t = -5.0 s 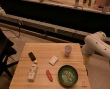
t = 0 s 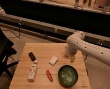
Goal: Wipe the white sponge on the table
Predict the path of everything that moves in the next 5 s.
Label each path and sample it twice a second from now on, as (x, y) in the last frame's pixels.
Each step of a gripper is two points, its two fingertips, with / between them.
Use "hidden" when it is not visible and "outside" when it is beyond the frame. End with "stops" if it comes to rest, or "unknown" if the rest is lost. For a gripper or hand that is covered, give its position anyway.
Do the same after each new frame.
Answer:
robot's right gripper: (72, 62)/(67, 50) (69, 62)/(64, 51) (67, 62)/(62, 51) (66, 61)/(61, 51) (65, 61)/(59, 50) (62, 60)/(56, 51) (61, 61)/(55, 52) (60, 61)/(53, 52) (59, 61)/(53, 52) (58, 62)/(52, 53) (57, 62)/(51, 54)

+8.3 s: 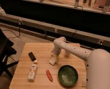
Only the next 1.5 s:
robot's right gripper: (57, 62)/(52, 54) (57, 63)/(52, 54) (56, 62)/(52, 56) (54, 59)/(54, 58)

